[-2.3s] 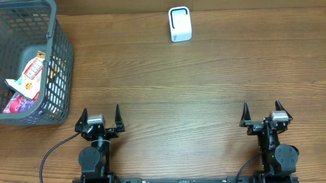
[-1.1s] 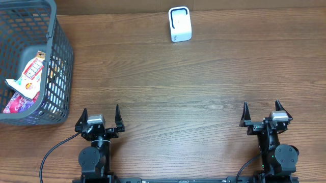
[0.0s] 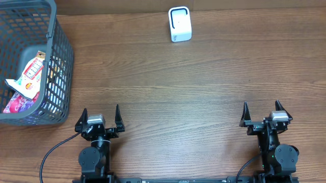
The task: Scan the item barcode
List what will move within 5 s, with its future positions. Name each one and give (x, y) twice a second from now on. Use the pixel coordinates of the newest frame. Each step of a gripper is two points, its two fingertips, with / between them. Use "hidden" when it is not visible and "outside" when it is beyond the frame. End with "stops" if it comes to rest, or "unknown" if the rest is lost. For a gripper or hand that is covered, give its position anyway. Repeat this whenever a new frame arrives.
robot's left gripper: (88, 109)/(115, 106) (88, 109)/(115, 106) (88, 109)/(115, 106) (88, 109)/(115, 106) (88, 109)/(115, 106) (88, 109)/(115, 106) (88, 109)/(115, 106) (88, 109)/(115, 106) (110, 99)/(135, 113) (105, 77)/(137, 99) outside/(22, 19)

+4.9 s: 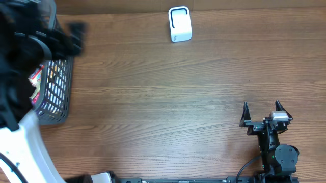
yellow snack bag: (32, 76) (32, 76) (32, 76) (32, 76) (34, 71) (36, 65) (37, 64) (37, 64) (37, 64) (40, 50) (44, 32)
robot's left gripper: (31, 28)/(70, 23) outside (1, 89)/(18, 66) (16, 92)/(34, 73) (31, 90)/(39, 81) (28, 72)/(28, 72) outside (7, 63)/(29, 47) (26, 72)/(49, 63) (43, 72)/(43, 72) outside

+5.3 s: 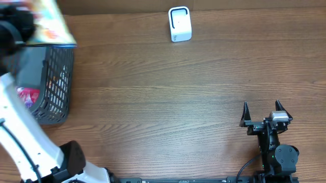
yellow snack bag: (47, 21) (162, 66) (175, 102) stops
pink and purple Carefree pack: (22, 101) (22, 101) (22, 101) (22, 101) (22, 101) (22, 100) (23, 97) (23, 95) (66, 78) (137, 53) (177, 67)
robot's left gripper: (39, 19)/(39, 19) (155, 73)/(155, 73) (160, 101)/(178, 98) (78, 35)/(105, 19) outside (6, 104)/(20, 80) (23, 111)/(37, 93) (32, 99)/(32, 99) outside (129, 42)/(130, 42) (211, 84)/(211, 84)

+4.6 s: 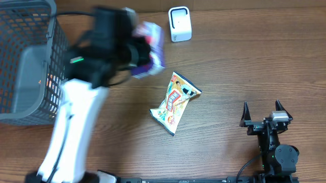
pink and purple Carefree pack: (147, 50) (180, 69) (202, 82) (221, 93) stops
white tube with gold cap: (56, 85) (56, 85) (56, 85) (56, 85) (56, 85) (54, 84) (37, 70) (19, 57) (78, 40) (162, 59) (194, 91)
small orange tissue pack: (50, 81) (50, 81) (50, 81) (50, 81) (50, 81) hidden hidden (30, 94) stops
robot's left gripper: (149, 51)/(149, 51) (211, 84)/(214, 84) (172, 34)/(198, 30) outside/(2, 45) (13, 87)/(32, 66) (45, 102)/(64, 88) (59, 107)/(60, 106) (29, 73)/(30, 73) (65, 30)/(66, 29) (184, 84)/(185, 84) (193, 99)/(193, 99)

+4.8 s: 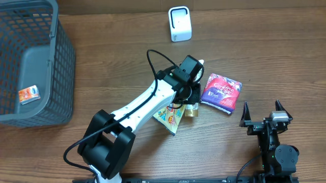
white tube with gold cap: (195, 89) (194, 96) (200, 94) stops
small orange tissue pack: (29, 95) (29, 95) (29, 95) (29, 95) (29, 95) (29, 95) (29, 95) (29, 95) hidden hidden (135, 36)
robot's left gripper: (193, 98)/(194, 98) (186, 97)/(197, 96) (168, 47)/(188, 44) (1, 68)/(20, 37) (11, 85)/(16, 58) (23, 100)/(28, 78) (26, 107)/(31, 86) (33, 103)/(39, 86) (34, 96)/(34, 96) (44, 23)/(44, 22) (164, 49)/(165, 49)

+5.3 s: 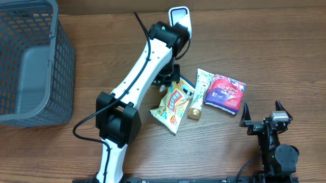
small orange tissue pack: (163, 85) (160, 81) (162, 76) stops
robot's left gripper: (161, 88)/(162, 88) (153, 88)/(163, 88) (119, 60)/(148, 53) (46, 71)/(77, 52) stops
robot's right gripper: (246, 103)/(275, 101) (246, 103)/(275, 101) (246, 103)/(275, 101) (246, 102)/(276, 100) (217, 132)/(240, 107) (212, 134)/(230, 109) (211, 136)/(226, 113) stops

